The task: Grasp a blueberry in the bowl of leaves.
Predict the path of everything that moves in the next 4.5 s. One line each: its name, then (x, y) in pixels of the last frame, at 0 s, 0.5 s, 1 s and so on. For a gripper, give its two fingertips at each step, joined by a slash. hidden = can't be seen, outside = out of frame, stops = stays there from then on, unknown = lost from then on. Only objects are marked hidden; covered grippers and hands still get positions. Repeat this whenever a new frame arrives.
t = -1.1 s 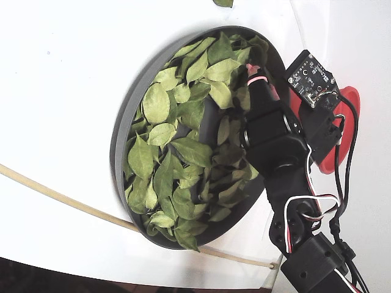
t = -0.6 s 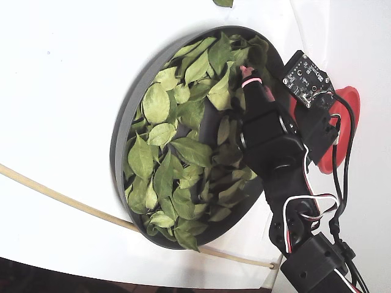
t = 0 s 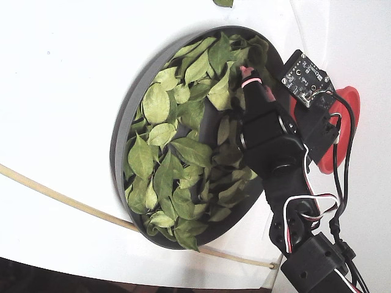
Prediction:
broad pale green leaf: (220, 96) (220, 96) (216, 101) (215, 101) (215, 102) (215, 102) (214, 102) (213, 102) (213, 105) (214, 109)
black gripper with pink tips: (241, 70)/(244, 67) (239, 72)/(243, 68) (241, 78)/(245, 74) (238, 86)/(242, 82) (234, 96)/(239, 92) (230, 105)/(235, 101) (228, 106)/(232, 101) (225, 106)/(230, 102) stops

